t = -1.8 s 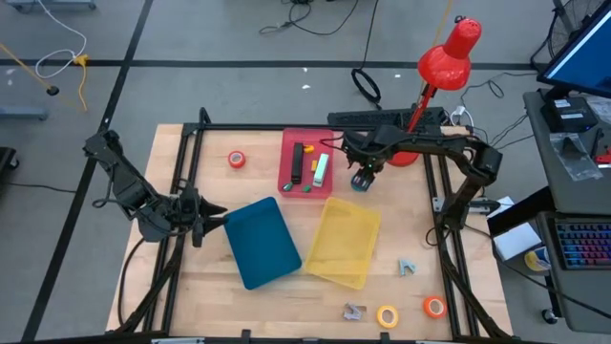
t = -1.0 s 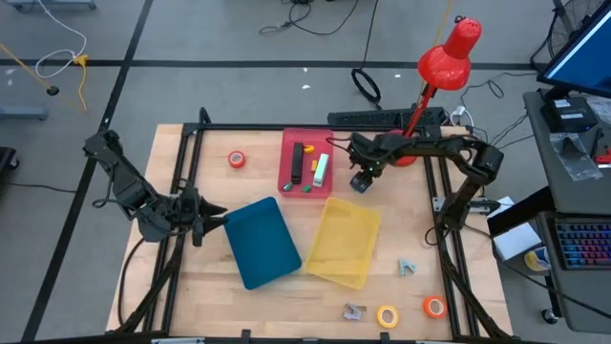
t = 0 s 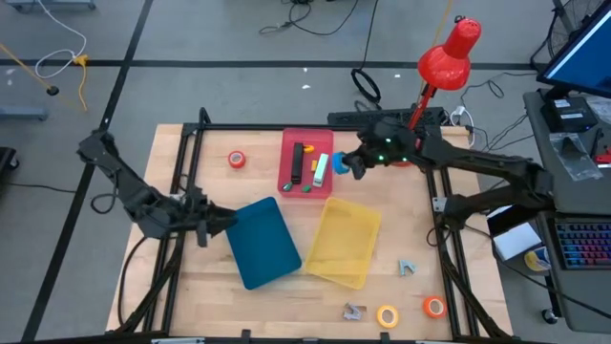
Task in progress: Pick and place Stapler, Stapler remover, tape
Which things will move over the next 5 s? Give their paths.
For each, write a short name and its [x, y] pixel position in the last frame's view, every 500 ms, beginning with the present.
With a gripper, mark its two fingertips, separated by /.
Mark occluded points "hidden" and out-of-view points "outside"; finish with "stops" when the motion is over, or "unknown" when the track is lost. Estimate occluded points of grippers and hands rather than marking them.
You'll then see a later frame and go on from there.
blue tape roll: [340, 163] [321, 181] [303, 198] [299, 201] [299, 200] hidden hidden hidden [255, 238] stops
robot's left gripper: [239, 213]/[240, 220] [269, 213]/[268, 221] [289, 210]/[289, 217] [302, 203]/[302, 210] [303, 200]/[303, 202] [277, 213]/[277, 214] [256, 230]/[258, 231] [255, 240]/[257, 241] [257, 239]/[264, 242] [263, 206]/[268, 209] [241, 165]/[245, 168]
robot's right gripper: [340, 157]/[341, 156] [307, 183]/[307, 182] [297, 196]/[297, 195] [297, 194]/[297, 194] [297, 192]/[297, 191] [310, 216]/[310, 213] [307, 202]/[308, 199] [307, 192]/[307, 188] [307, 192]/[307, 188] [308, 194]/[307, 190] [307, 184]/[306, 179]

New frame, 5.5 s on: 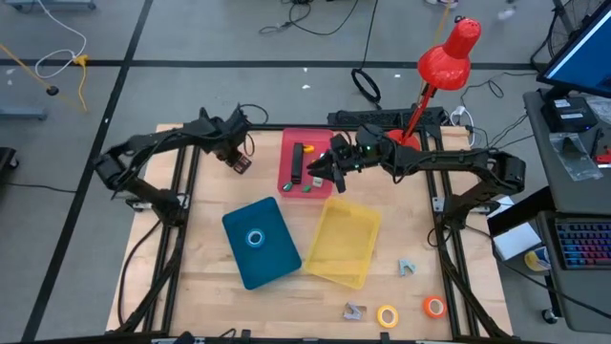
red tape roll: [239, 161] [242, 164] [242, 164] [241, 161] [233, 170] [264, 211] [266, 213] [269, 215] stops
robot's left gripper: [230, 156]/[234, 160] [235, 158]/[240, 164] [236, 163]/[242, 170] [236, 158]/[238, 159] [240, 167]/[241, 169] [269, 214]/[270, 216] [280, 232]/[282, 233] [279, 215]/[281, 216] [274, 215]/[282, 219] [282, 209]/[288, 213] [283, 213]/[288, 218]
robot's right gripper: [308, 169]/[308, 164] [308, 167]/[308, 163] [307, 164]/[308, 161] [324, 163]/[325, 159] [366, 173]/[365, 169] [380, 185]/[380, 181] [381, 187]/[380, 183] [381, 187]/[380, 183] [381, 189]/[380, 186] [433, 215]/[425, 213] [414, 263]/[409, 260]

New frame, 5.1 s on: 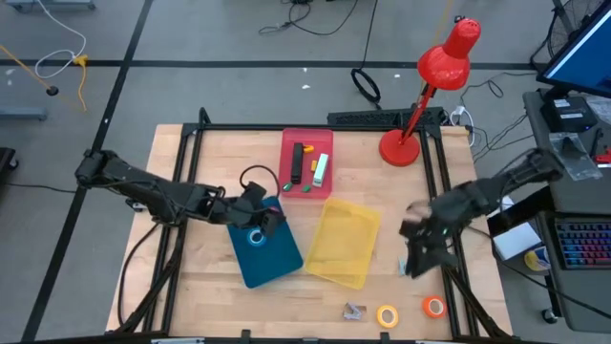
robot's right gripper: [415, 277]/[410, 274] [424, 317]/[424, 313] [402, 318]/[402, 318] [397, 309]/[397, 308] [398, 315]/[401, 306] [389, 310]/[392, 300] [391, 313]/[395, 298] [388, 313]/[392, 298] [388, 315]/[392, 301] [388, 315]/[395, 302] [386, 307]/[394, 295]

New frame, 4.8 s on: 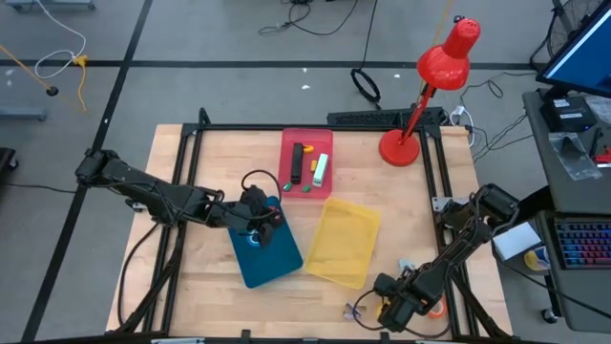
yellow tape roll: [387, 312] [387, 313] [370, 303] [348, 275] [329, 240] [323, 228] [316, 226] [288, 240] [265, 255] hidden [260, 263]
robot's left gripper: [282, 214]/[287, 221] [282, 214]/[287, 221] [283, 214]/[287, 222] [309, 236]/[306, 245] [319, 240]/[318, 248] [321, 233]/[319, 240] [322, 228]/[322, 232] [295, 247]/[295, 248] [265, 261]/[266, 263] [263, 267]/[264, 269] [261, 267]/[265, 273]
robot's right gripper: [388, 311]/[395, 299] [383, 306]/[391, 294] [385, 303]/[387, 299] [348, 258]/[348, 257] [329, 228]/[329, 227] [323, 218]/[324, 216] [316, 217]/[316, 215] [329, 257]/[328, 249] [332, 263]/[330, 256] stops

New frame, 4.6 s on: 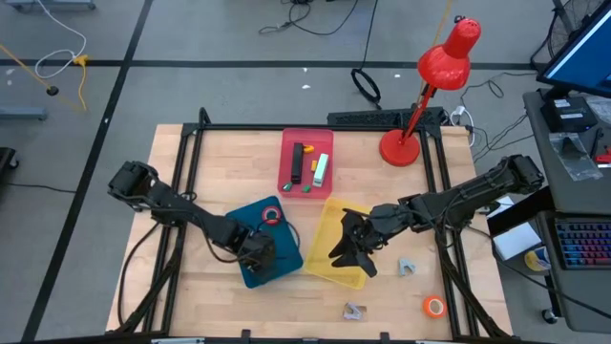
robot's left gripper: [262, 267]/[264, 270] [260, 266]/[265, 272] [280, 248]/[283, 255] [295, 239]/[295, 247] [294, 240]/[295, 248] [293, 240]/[294, 248] [293, 238]/[294, 247] [294, 238]/[294, 246] stops
robot's right gripper: [332, 263]/[330, 256] [337, 271]/[335, 264] [409, 314]/[413, 308] [417, 319]/[424, 314] [424, 321]/[431, 317] [426, 328]/[434, 325] [422, 329]/[429, 327] [418, 328]/[424, 324] [435, 319]/[440, 313] [432, 317]/[437, 312] [428, 315]/[433, 309]

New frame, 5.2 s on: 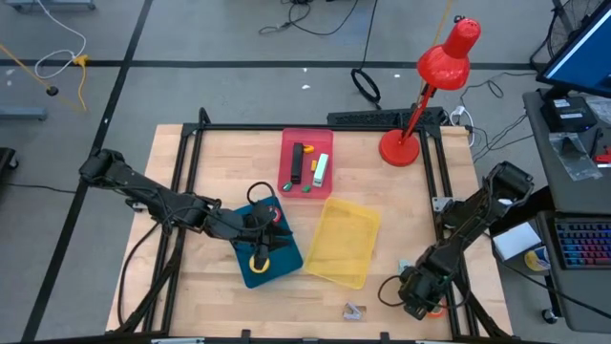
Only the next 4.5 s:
orange tape roll: [434, 307] [428, 305] [421, 303] [403, 308] [377, 315] [351, 264] [332, 233] [326, 233] [311, 245] [293, 252]
robot's left gripper: [294, 233]/[295, 242] [294, 233]/[295, 242] [294, 233]/[295, 242] [294, 233]/[295, 242] [297, 237]/[297, 245] [312, 244]/[310, 252] [323, 234]/[323, 241] [326, 233]/[326, 239] [317, 248]/[317, 250] [294, 268]/[294, 269]
robot's right gripper: [426, 314]/[431, 309] [417, 312]/[422, 308] [414, 313]/[419, 308] [409, 316]/[414, 312] [376, 323]/[376, 322] [338, 242]/[337, 241] [331, 234]/[330, 233] [322, 230]/[322, 229] [323, 245]/[321, 243] [337, 275]/[335, 273]

